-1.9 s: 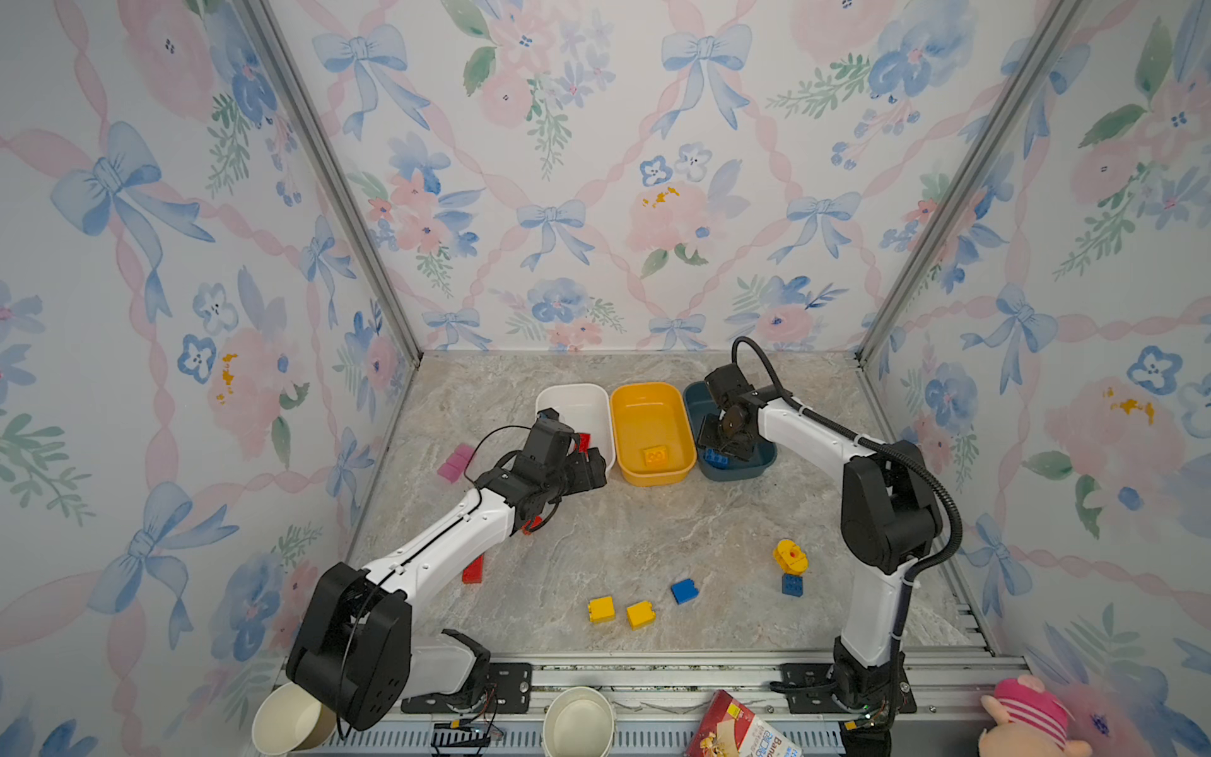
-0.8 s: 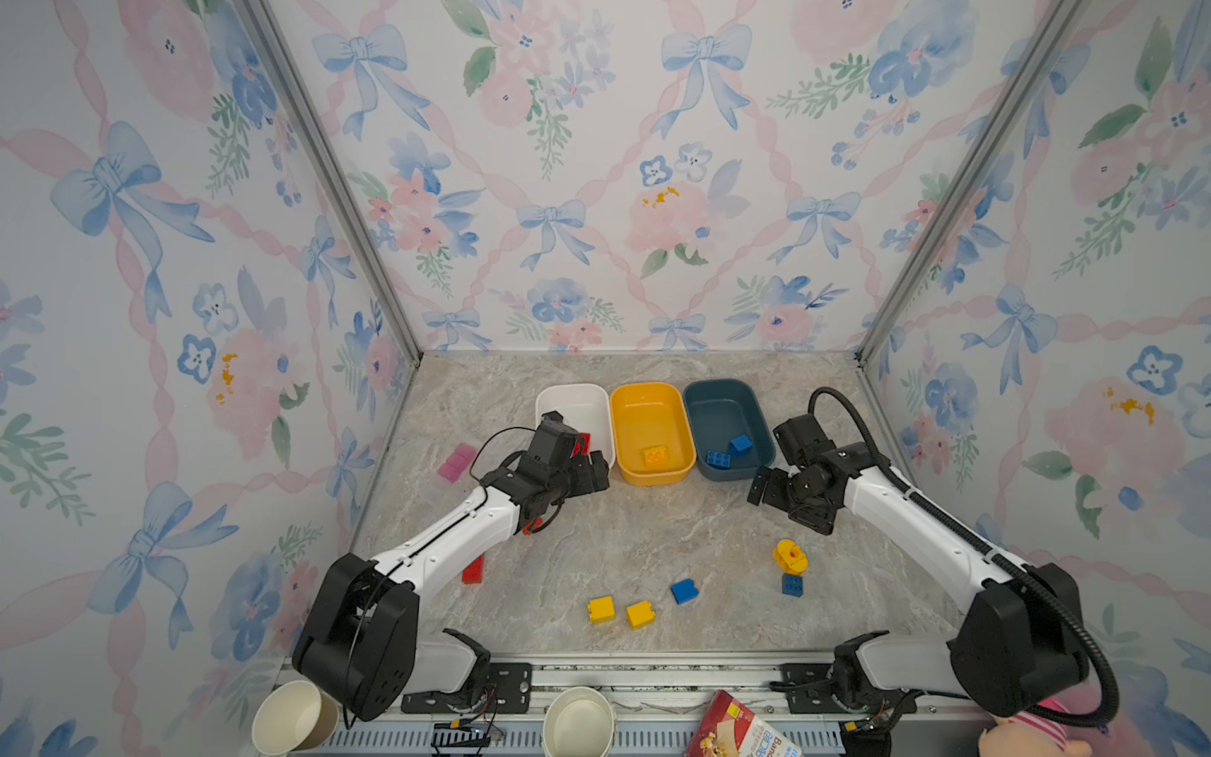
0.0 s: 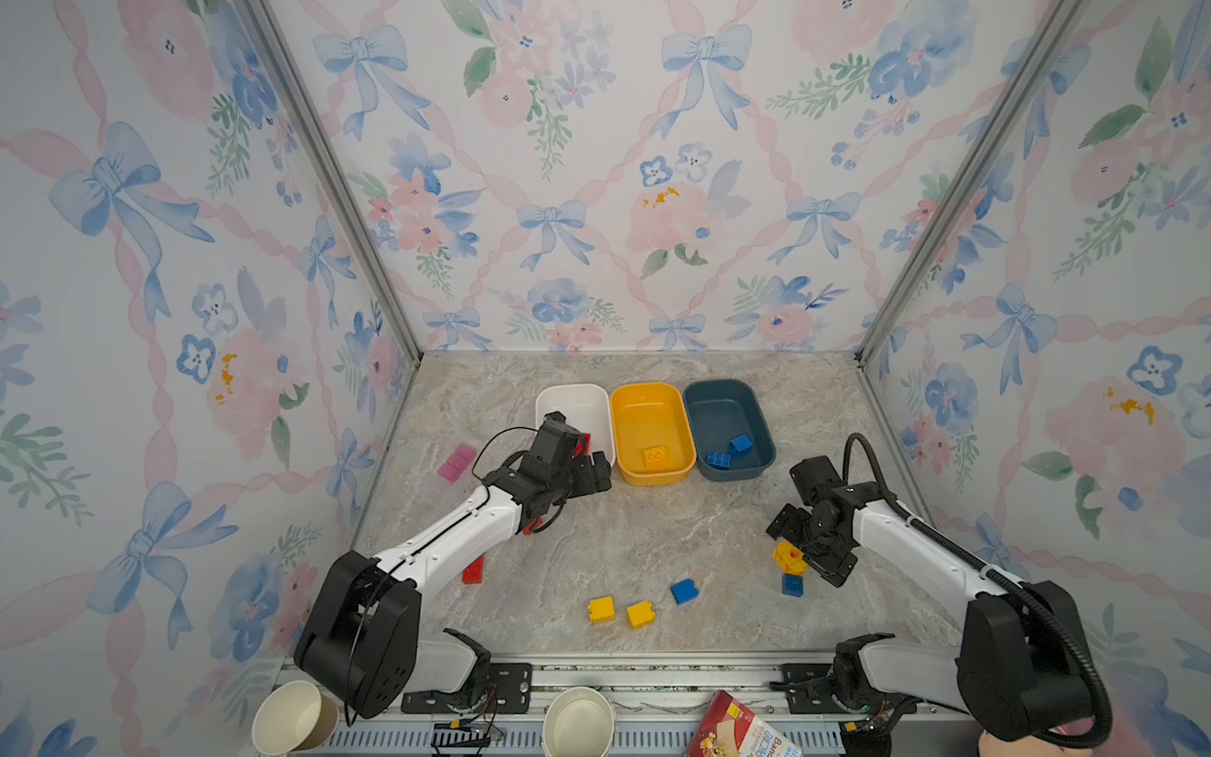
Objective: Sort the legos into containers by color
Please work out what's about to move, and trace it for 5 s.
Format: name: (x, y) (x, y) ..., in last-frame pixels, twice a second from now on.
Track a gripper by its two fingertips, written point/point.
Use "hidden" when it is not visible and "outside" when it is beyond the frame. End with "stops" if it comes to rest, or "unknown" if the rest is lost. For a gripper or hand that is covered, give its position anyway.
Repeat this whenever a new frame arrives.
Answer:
rounded yellow lego: (791, 556) (791, 556) (787, 556) (787, 556) (787, 556) (783, 540) (767, 513) (704, 453) (671, 429) stops
robot's left gripper: (566, 478)/(609, 468) (567, 479)/(610, 469) (566, 479)/(610, 469) (566, 479)/(610, 469) (566, 479)/(610, 469) (566, 478)/(610, 468) (565, 479)/(609, 469) (557, 495)/(600, 485) (553, 507)/(596, 496) (547, 506)/(590, 495) (517, 511)/(557, 501)
robot's right gripper: (778, 539)/(822, 574) (772, 537)/(811, 574) (771, 542)/(807, 578) (773, 544)/(803, 575) (776, 547)/(801, 573) (777, 544)/(802, 568) (757, 500)/(785, 520) (685, 440)/(712, 451) (645, 415)/(671, 422) (638, 421)/(672, 428) (648, 417)/(687, 426)

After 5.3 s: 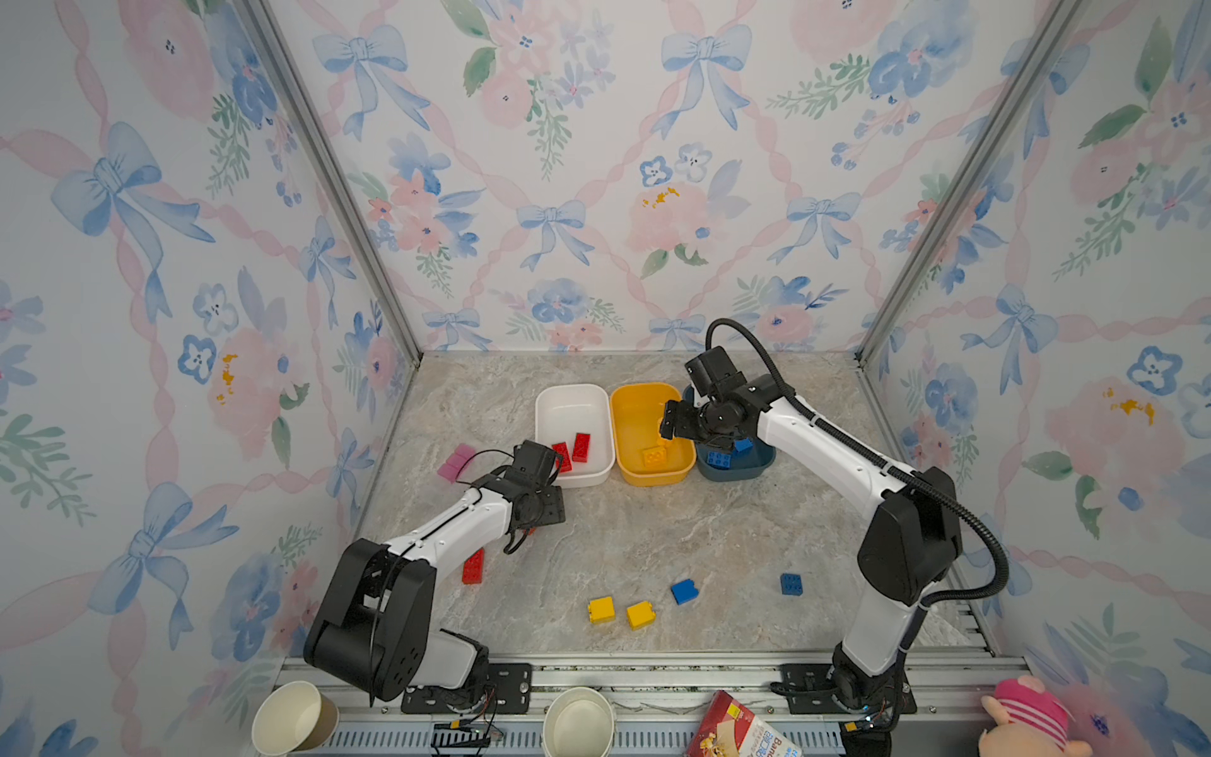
robot's left gripper: (519, 515)/(556, 509) (521, 519)/(554, 515) (527, 526)/(551, 524) (533, 525)/(547, 524) (534, 487)/(549, 484) (559, 434)/(573, 432) (556, 431)/(583, 429) (552, 430)/(584, 427) (554, 438)/(592, 435) (563, 441)/(604, 436) (567, 443)/(609, 438)
robot's right gripper: (661, 429)/(702, 438) (669, 436)/(711, 447) (672, 439)/(714, 451) (675, 442)/(717, 454) (676, 443)/(718, 457) (678, 441)/(721, 457) (687, 445)/(730, 461) (694, 465)/(739, 480) (734, 523)/(785, 536) (769, 570)/(815, 588) (777, 570)/(808, 584)

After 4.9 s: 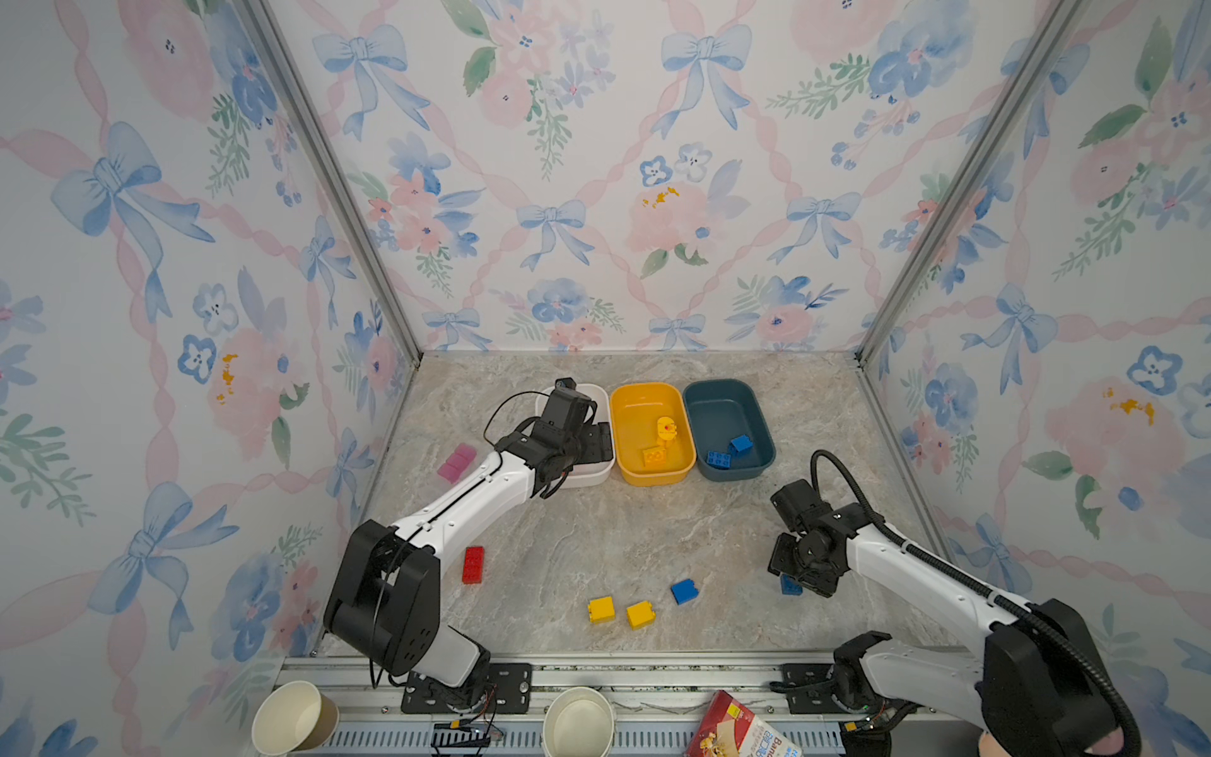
dark blue square lego: (791, 585) (791, 585) (789, 587) (781, 561) (760, 485) (730, 437) (725, 441) stops
robot's left gripper: (568, 442)/(609, 438) (567, 443)/(609, 438) (566, 445)/(609, 440) (559, 457)/(603, 452) (550, 479)/(595, 472) (541, 505)/(586, 496) (505, 513)/(551, 495) (468, 533)/(511, 503) (456, 554)/(495, 522) (464, 564)/(500, 535) (485, 562)/(507, 545)
robot's right gripper: (777, 569)/(809, 583) (777, 575)/(805, 587) (780, 578)/(797, 586) (774, 557)/(791, 564) (754, 470)/(770, 476) (723, 430)/(738, 435) (710, 426)/(742, 438) (708, 416)/(746, 432) (709, 421)/(749, 438) (719, 428)/(760, 447) (723, 428)/(763, 447)

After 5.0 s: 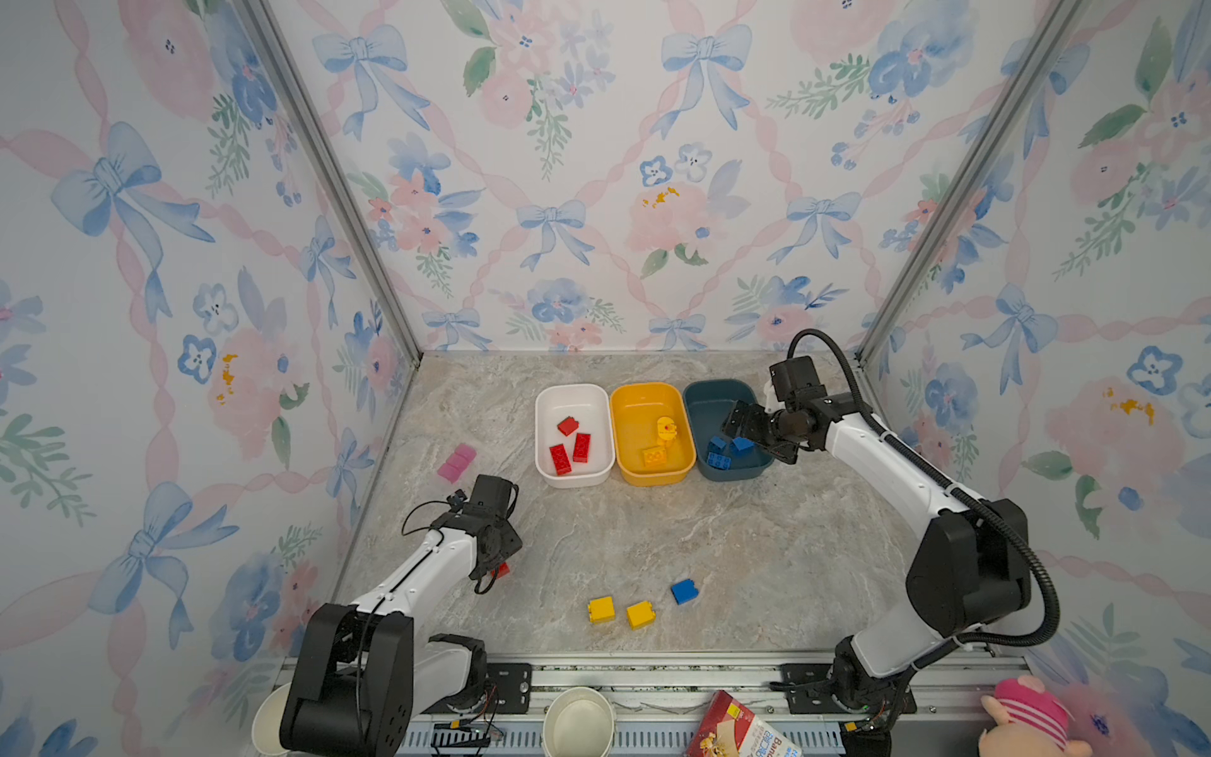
long red lego: (496, 566) (507, 557) (527, 486) (567, 453) (588, 460) (592, 462) (592, 462) hidden (592, 462) stops
robot's left gripper: (485, 562)/(507, 545) (498, 556)/(510, 546) (516, 476)/(529, 467) (561, 431)/(575, 427) (585, 441)/(602, 440) (582, 440)/(610, 436) (572, 443)/(610, 436) (559, 461)/(599, 451) (551, 482)/(592, 470) stops
robot's right gripper: (723, 428)/(763, 447) (723, 431)/(763, 451) (723, 440)/(762, 461) (718, 444)/(757, 465) (720, 443)/(760, 465) (714, 461)/(755, 480) (693, 514)/(737, 517) (674, 577)/(720, 561) (671, 601)/(707, 585) (668, 598)/(702, 584) (668, 595)/(695, 586)

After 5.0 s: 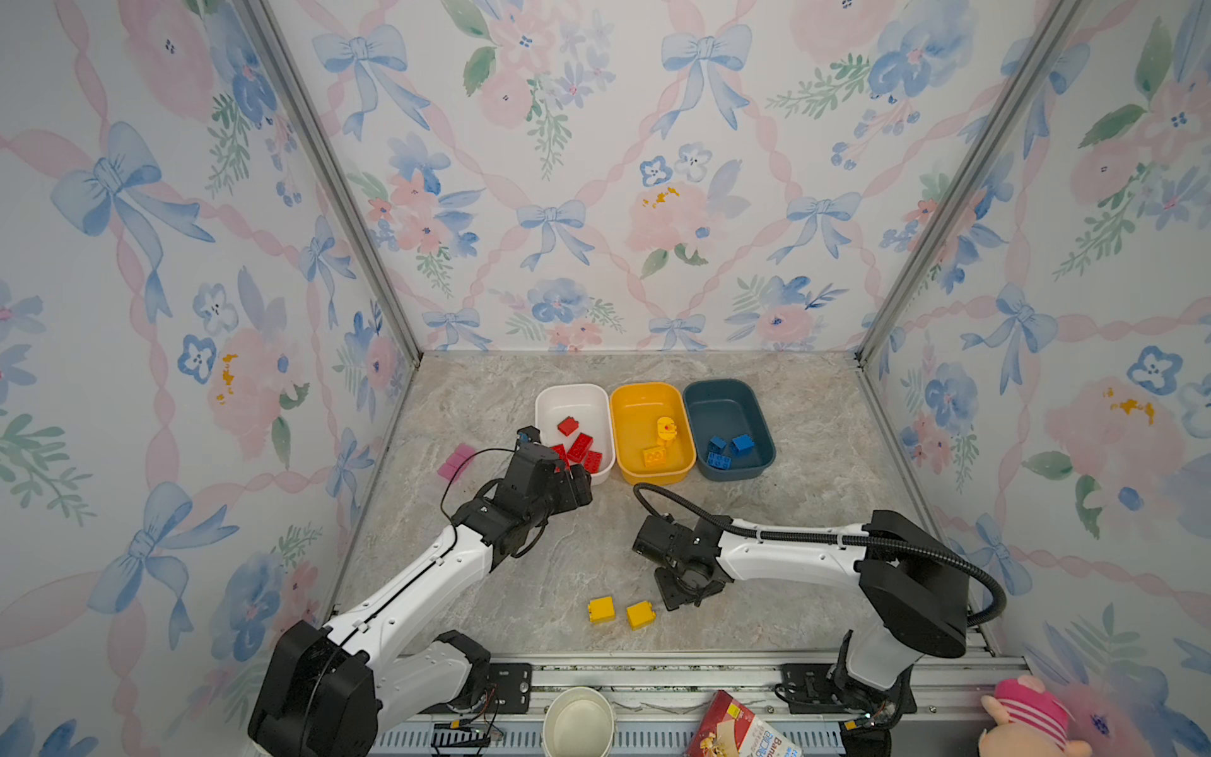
robot's left gripper: (548, 488)/(589, 476) (545, 499)/(586, 487) (545, 499)/(586, 487) (547, 501)/(588, 489) (551, 503)/(592, 491) (555, 505)/(596, 494) (562, 521)/(604, 511) (570, 558)/(616, 551) (575, 594)/(619, 591) (579, 607)/(619, 603) (583, 613)/(616, 609)
robot's right gripper: (668, 595)/(695, 586) (670, 594)/(691, 586) (684, 529)/(706, 526) (719, 443)/(740, 445) (716, 413)/(734, 416) (710, 416)/(737, 420) (712, 424)/(745, 429) (714, 441)/(756, 447) (723, 454)/(769, 461) (730, 464)/(778, 471) (732, 464)/(780, 471)

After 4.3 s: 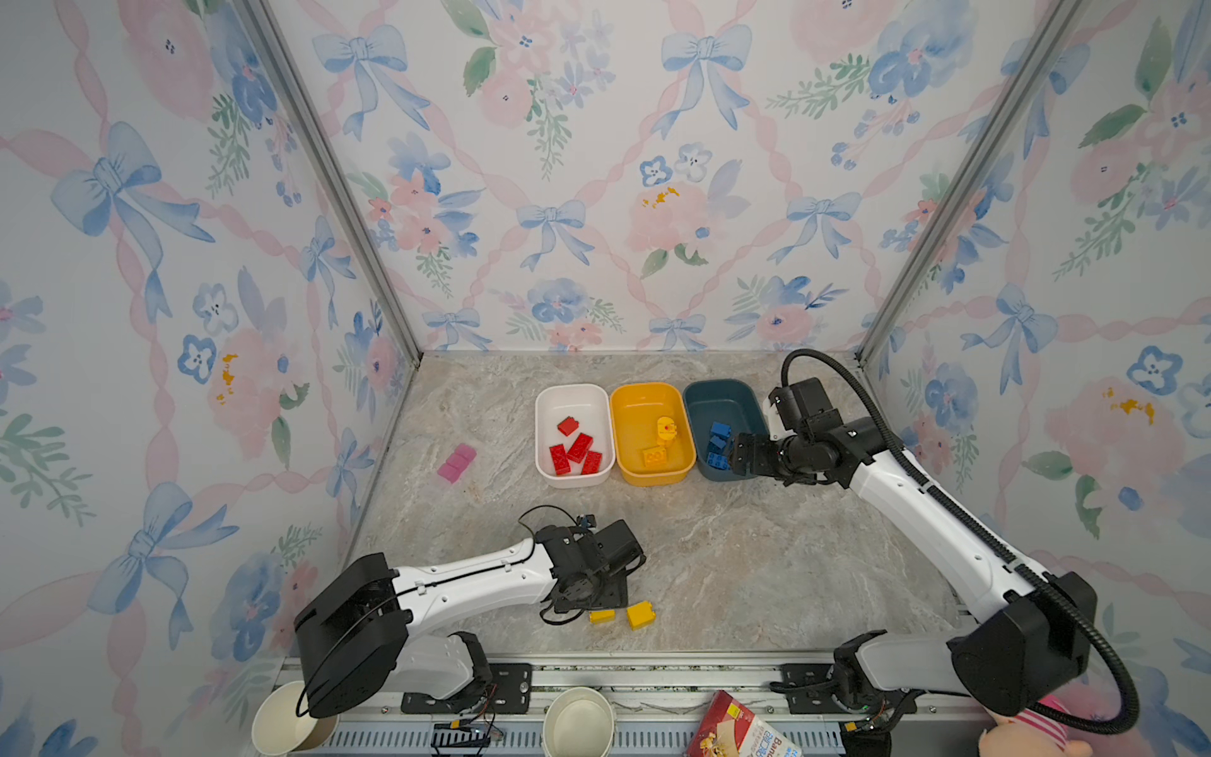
square yellow lego: (602, 609) hidden hidden hidden hidden hidden hidden hidden hidden (634, 437) (634, 437)
robot's left gripper: (578, 600)/(619, 595) (582, 611)/(618, 607) (586, 614)/(614, 611) (589, 605)/(610, 603) (619, 502)/(640, 500) (635, 429)/(654, 428) (633, 430)/(653, 429) (630, 430)/(657, 428) (614, 439)/(647, 435) (580, 470)/(620, 462) (541, 493)/(582, 480)
robot's right gripper: (729, 460)/(776, 467) (731, 466)/(779, 472) (733, 463)/(780, 471) (734, 464)/(782, 473) (726, 478)/(774, 487) (722, 484)/(769, 494) (723, 490)/(770, 500) (716, 494)/(765, 503) (693, 529)/(743, 530) (647, 593)/(695, 574) (616, 619)/(661, 594)

